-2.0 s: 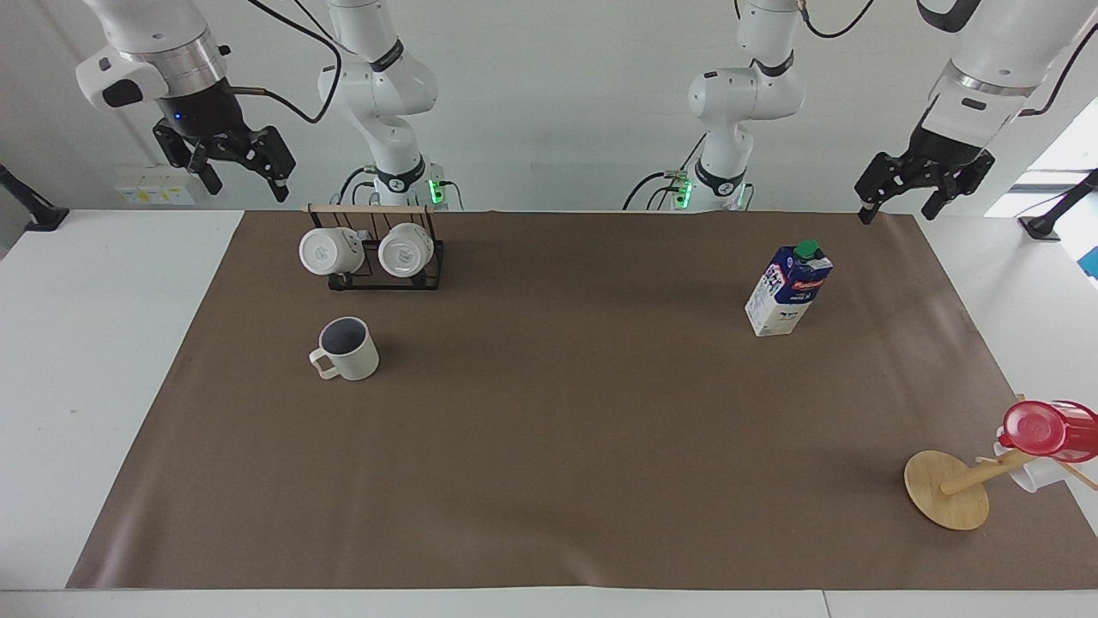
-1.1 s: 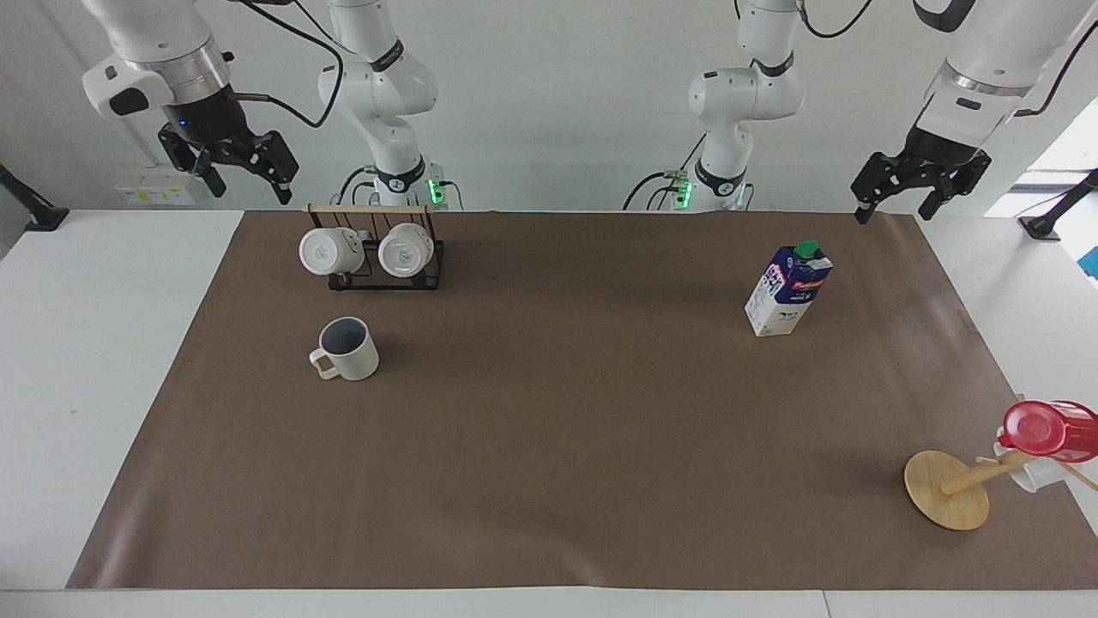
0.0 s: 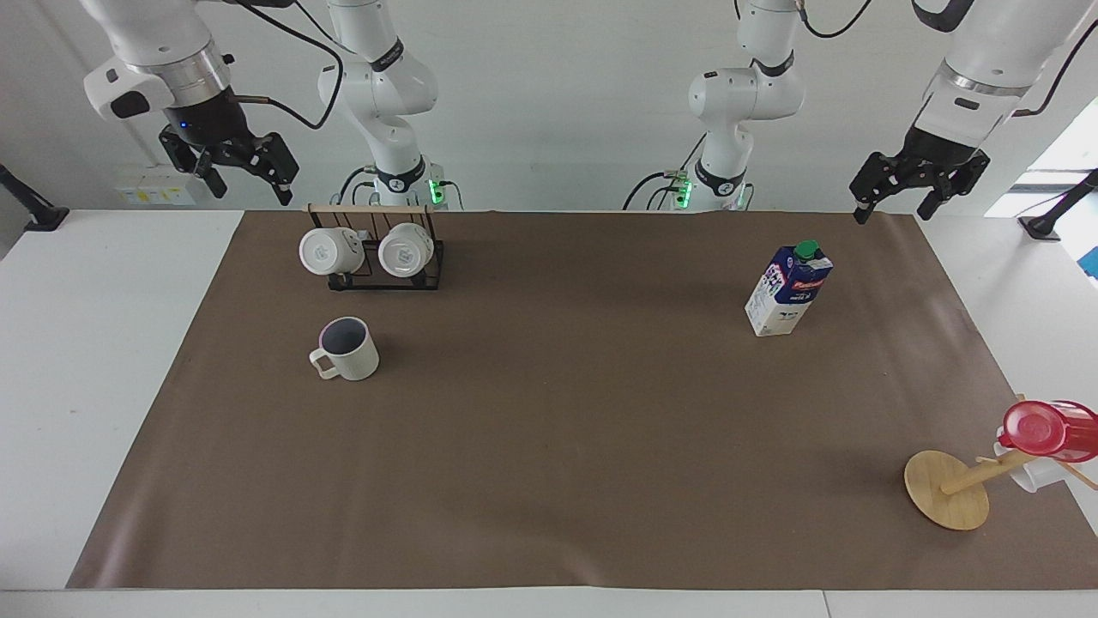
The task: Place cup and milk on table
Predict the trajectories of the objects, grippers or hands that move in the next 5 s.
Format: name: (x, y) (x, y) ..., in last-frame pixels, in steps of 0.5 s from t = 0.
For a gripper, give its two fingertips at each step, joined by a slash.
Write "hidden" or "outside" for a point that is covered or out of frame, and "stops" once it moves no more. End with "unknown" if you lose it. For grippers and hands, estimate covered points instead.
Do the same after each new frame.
robot's right gripper: (223, 194)/(284, 201) (224, 195)/(285, 202) (226, 196)/(287, 203) (229, 198)/(290, 204) (232, 200)/(293, 205) (256, 229)/(318, 232) (297, 300)/(354, 301) (321, 333)/(373, 334) (333, 341)/(382, 342) (338, 346)/(385, 347) (361, 350)/(376, 350)

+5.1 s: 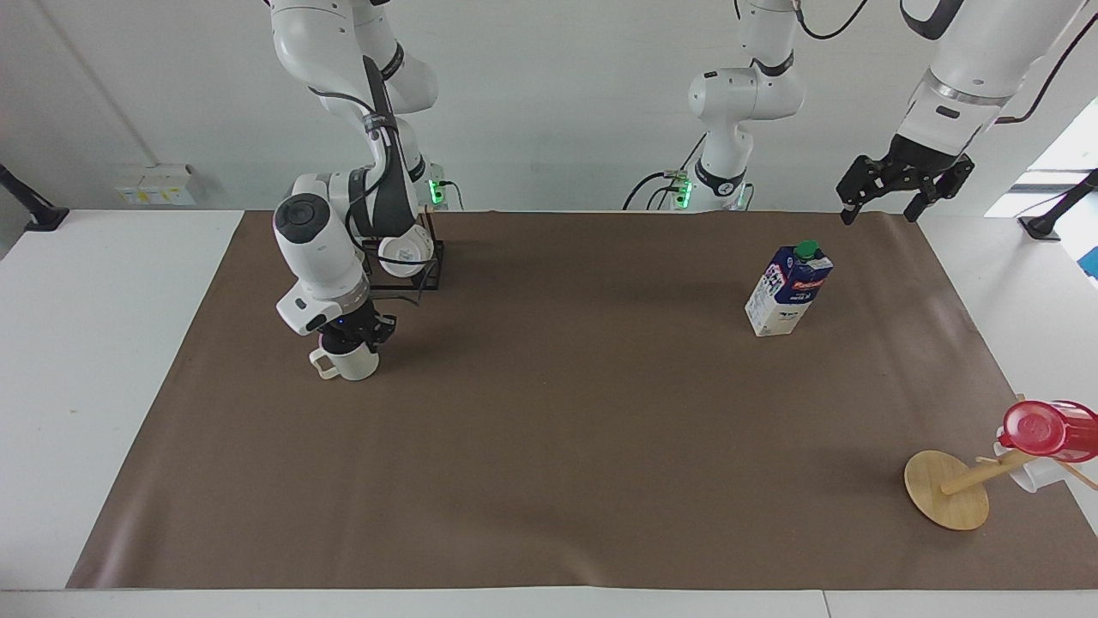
white mug with dark interior: (347, 348) (343, 355) (361, 360) (407, 344) (459, 330) (507, 318) (531, 322) (539, 323) (542, 321) stops
robot's left gripper: (850, 220)/(909, 217) (844, 219)/(903, 217) (844, 219)/(903, 216) (844, 218)/(903, 216) (840, 216)/(899, 214) (834, 212)/(893, 211) (834, 212)/(892, 212) (825, 219)/(882, 220) (819, 226)/(874, 228) stops
robot's right gripper: (364, 350)/(373, 350) (366, 356)/(368, 356) (383, 359)/(386, 359) (432, 343)/(433, 343) (482, 327)/(484, 327) (536, 316)/(538, 316) (562, 326)/(564, 326) (561, 325)/(563, 326) (564, 324)/(566, 324) (570, 322)/(571, 322) (557, 320)/(584, 322)

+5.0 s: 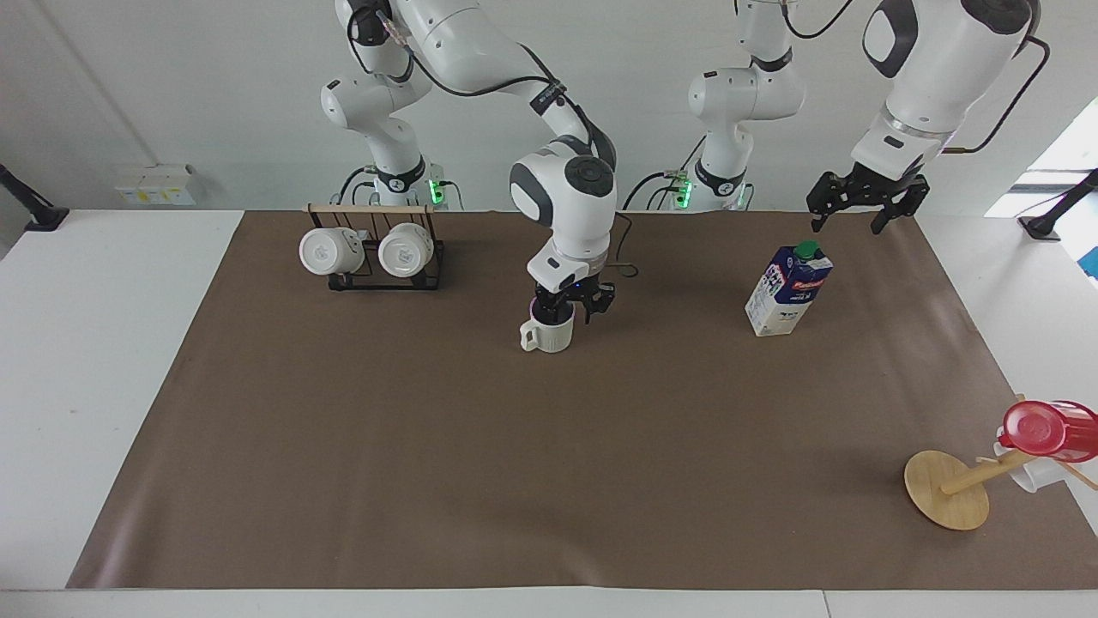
robot's left gripper: (819, 228)/(875, 230) (816, 233)/(871, 234) (811, 235)/(865, 236) (808, 235)/(862, 236) (806, 235)/(860, 236) (796, 243)/(849, 245) (790, 248)/(841, 250) (785, 255)/(836, 257) (782, 264)/(832, 266) (783, 267)/(826, 269) (793, 271)/(815, 272)
robot's right gripper: (556, 320)/(584, 322) (538, 308)/(587, 312) (479, 289)/(532, 295) (370, 278)/(427, 285) (290, 249)/(348, 257) (233, 239)/(290, 247) (213, 200)/(275, 207) (223, 196)/(286, 201) stops

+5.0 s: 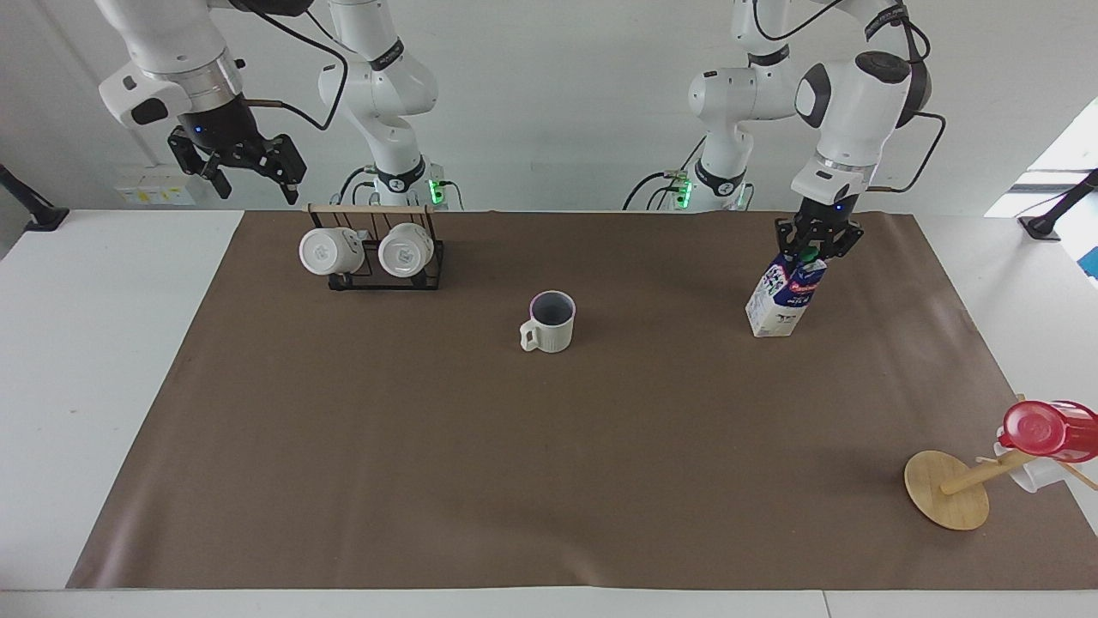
blue and white milk carton: (786, 290) (750, 292) (684, 297) (636, 308) (622, 315) stops
robot's left gripper: (793, 271)/(815, 272) (758, 264)/(780, 264) (693, 272)/(716, 271) (629, 286)/(651, 284) (619, 293)/(641, 291) (615, 295)/(641, 292) (603, 291)/(653, 286) (620, 257)/(672, 247) (732, 211)/(793, 207) (816, 204)/(878, 200) (818, 198)/(879, 195)

